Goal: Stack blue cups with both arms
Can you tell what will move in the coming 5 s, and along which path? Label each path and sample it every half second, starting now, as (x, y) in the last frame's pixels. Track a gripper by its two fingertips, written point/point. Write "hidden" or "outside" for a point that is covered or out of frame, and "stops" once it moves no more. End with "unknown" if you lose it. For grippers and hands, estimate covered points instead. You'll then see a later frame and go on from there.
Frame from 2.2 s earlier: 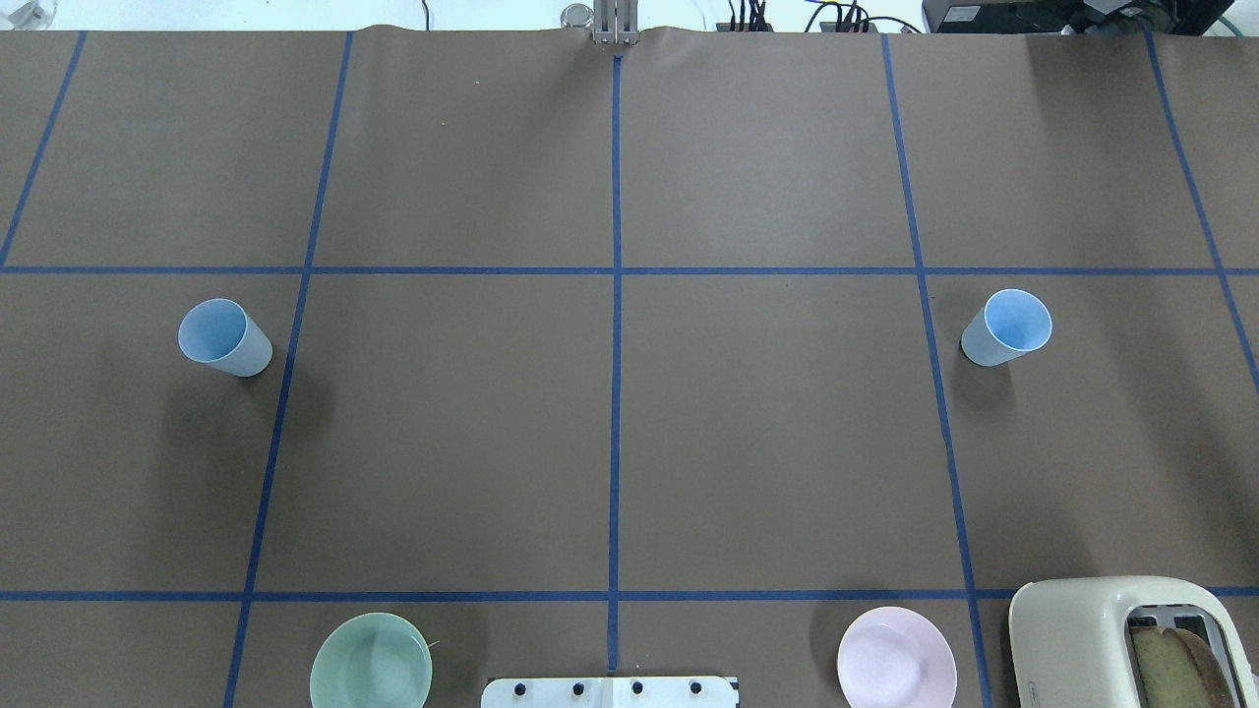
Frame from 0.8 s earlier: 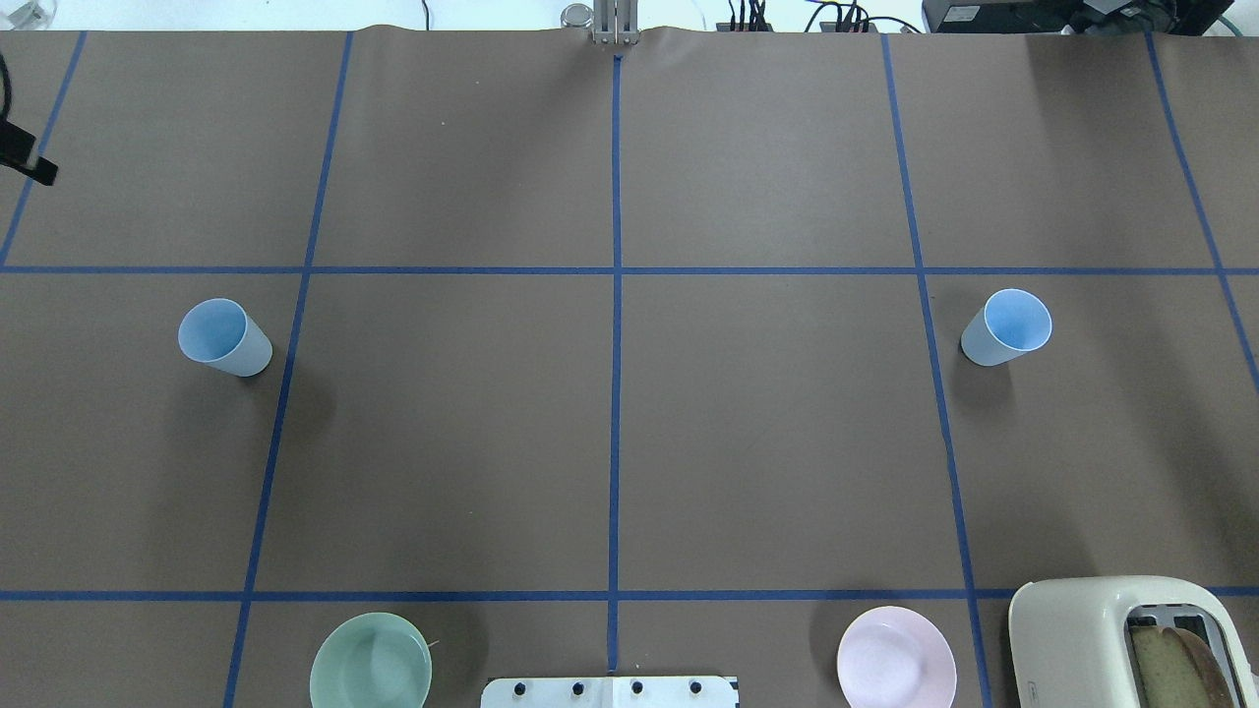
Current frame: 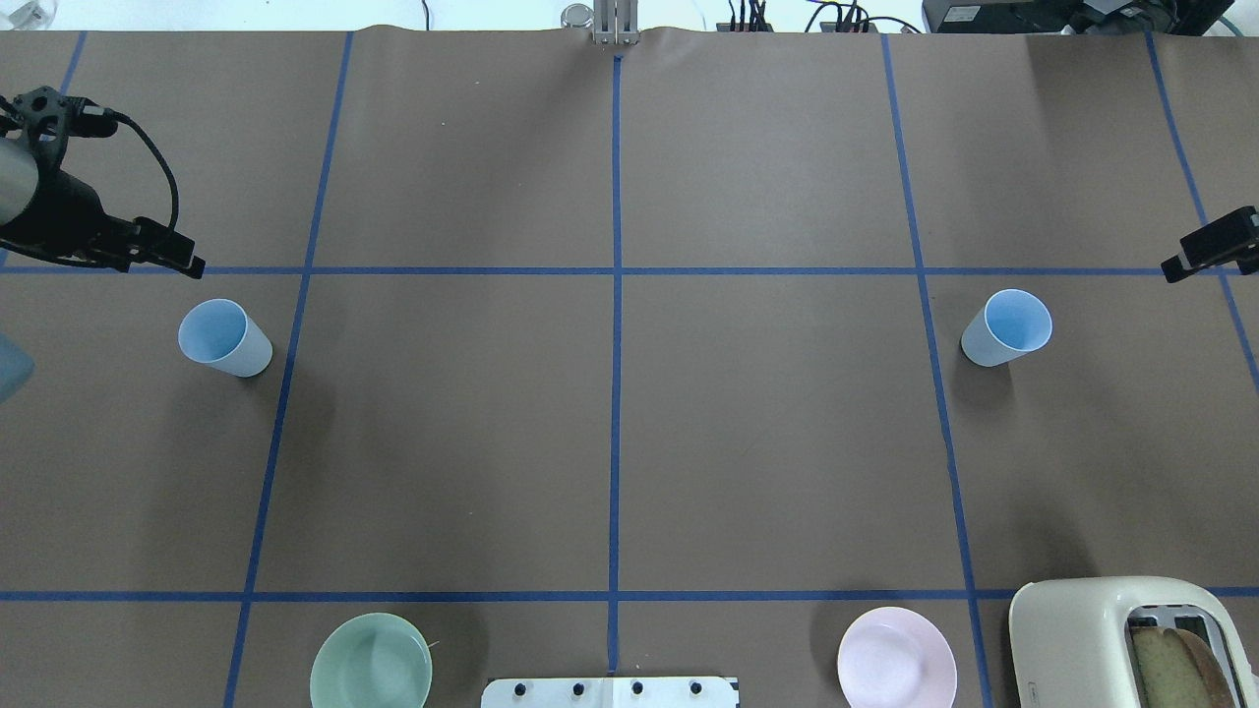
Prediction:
light blue cup: (224, 338) (224, 338) (224, 338) (224, 338) (225, 338) (228, 340) (237, 350) (248, 345) (267, 327) (275, 317) (283, 308)
robot's left gripper: (127, 261)/(196, 268) (128, 303)/(194, 311) (144, 330)/(204, 339) (154, 341)/(208, 350) (172, 341)/(214, 348) (201, 345)/(208, 346) (208, 349)/(211, 349) (218, 345)/(220, 345) (239, 324)/(242, 325) (248, 312)/(250, 312) (257, 304)/(260, 304)
robot's right gripper: (1169, 274)/(1237, 266) (1099, 323)/(1166, 312) (1079, 325)/(1144, 312) (1041, 300)/(1104, 287) (1026, 296)/(1084, 282) (1022, 294)/(1078, 281) (1024, 292)/(1079, 277) (1029, 294)/(1076, 279) (1020, 295)/(1061, 281) (1018, 299)/(1060, 286) (1018, 310)/(1059, 297)

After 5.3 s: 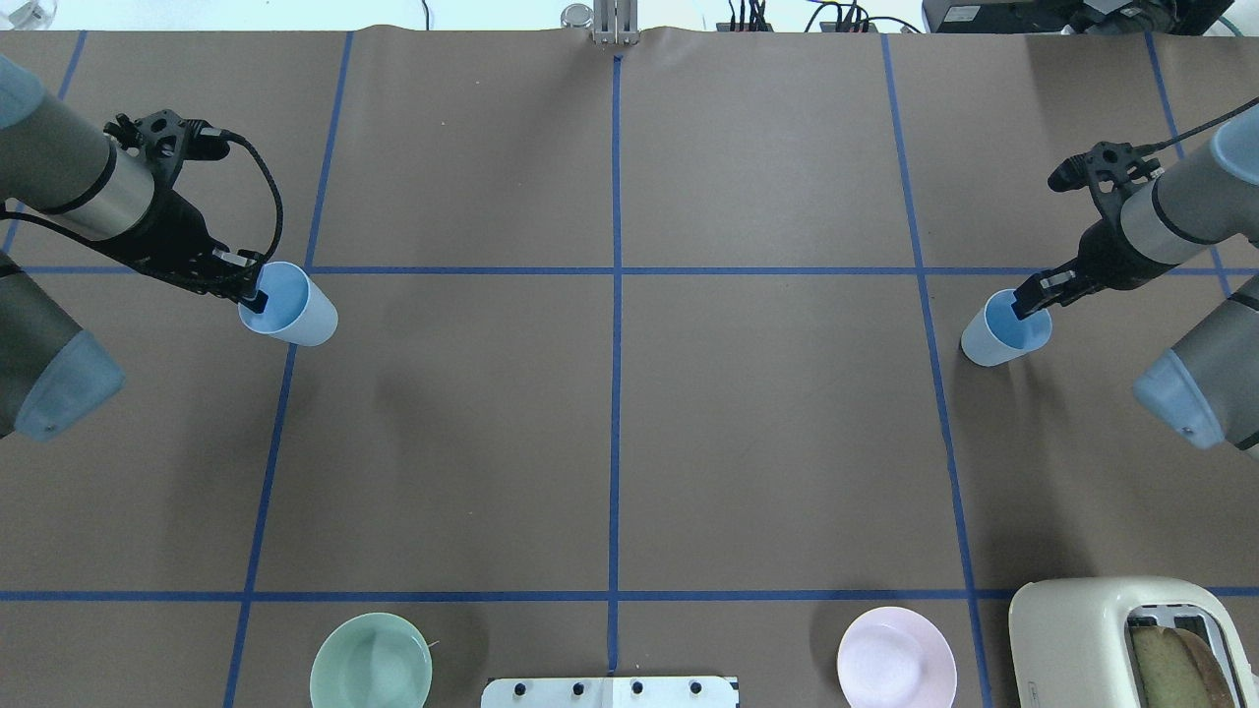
light blue cup: (287, 303) (308, 288) (356, 271) (438, 279) (533, 306) (596, 321) (607, 334) (614, 338) stops
light blue cup: (1007, 326) (1004, 324) (989, 302) (958, 269) (921, 235) (855, 206) (811, 191) (766, 183) (731, 190) (690, 206) (650, 223)
robot's left gripper: (258, 303)/(261, 303) (274, 293)/(277, 293) (310, 269)/(313, 269) (421, 290)/(424, 289) (534, 319)/(538, 319) (569, 325)/(572, 324) (573, 337)/(576, 336) (583, 342)/(585, 342) (566, 339)/(606, 335) (521, 295)/(593, 285) (440, 250)/(511, 241)
robot's right gripper: (1020, 313)/(1059, 300) (1032, 313)/(1034, 312) (1023, 305)/(1026, 304) (983, 249)/(985, 248) (934, 214)/(937, 213) (884, 197)/(887, 196) (841, 184)/(844, 183) (795, 177)/(798, 176) (762, 186)/(766, 186) (723, 201)/(726, 200) (676, 224)/(679, 224)

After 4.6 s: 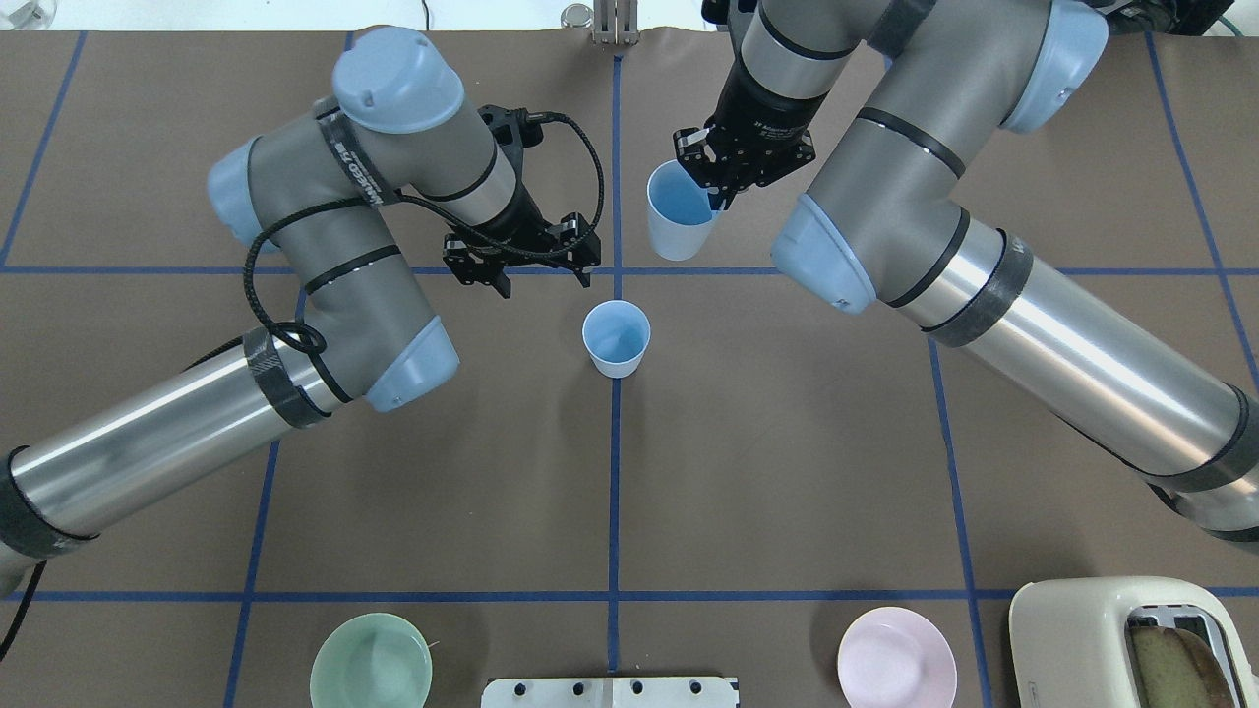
light blue cup: (683, 208) (646, 227) (624, 257) (618, 290) (619, 311) (619, 323) (623, 284) (618, 289) (617, 297) (616, 306) (619, 321)
robot's left gripper: (511, 288)/(583, 278) (426, 243)/(497, 235) (382, 225)/(451, 219) stops
robot's right gripper: (717, 203)/(720, 203) (668, 230)/(671, 230) (648, 259)/(652, 259) (660, 292)/(663, 291) (659, 320)/(661, 319) (651, 316)/(654, 315) (657, 277)/(660, 276) (651, 282)/(654, 281) (650, 291)/(653, 290) (651, 296)/(654, 295) (643, 298)/(663, 296)

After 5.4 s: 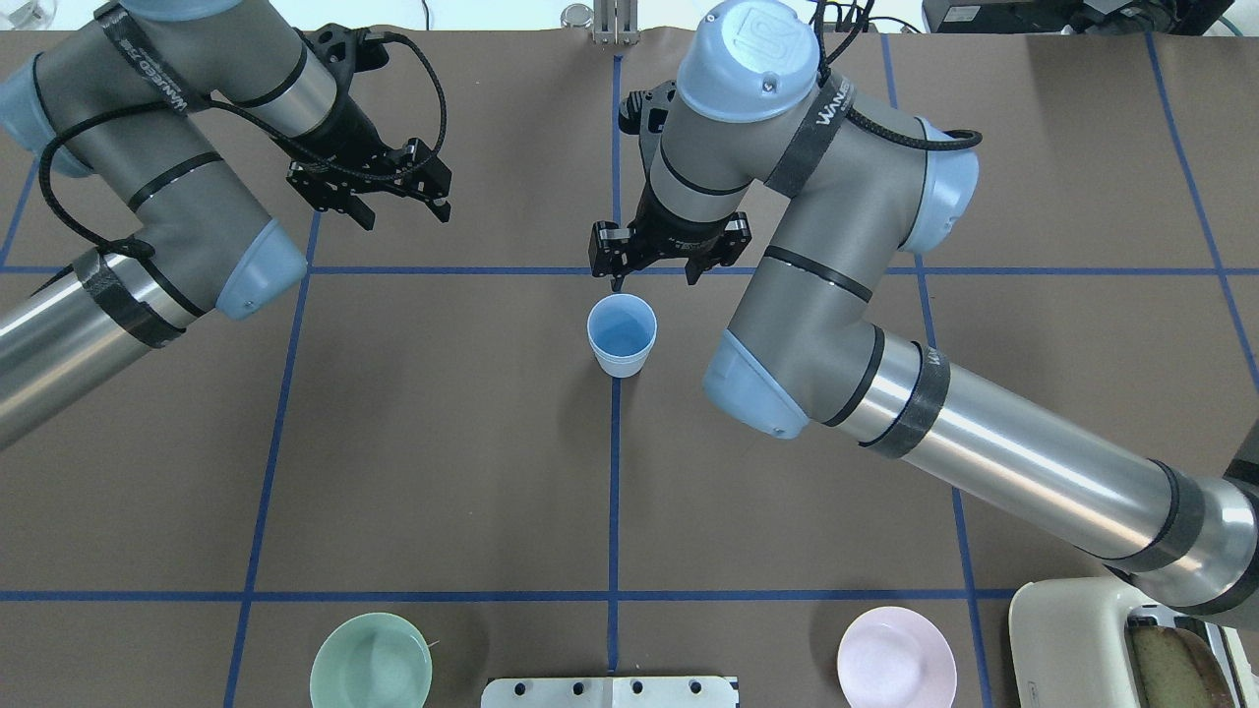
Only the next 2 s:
robot's left gripper: (374, 221)/(443, 214) (299, 168)/(368, 163) (126, 80)/(196, 90) outside/(23, 114) outside
robot's right gripper: (622, 282)/(690, 276) (745, 198)/(823, 192) (1002, 132)/(1083, 123) outside outside

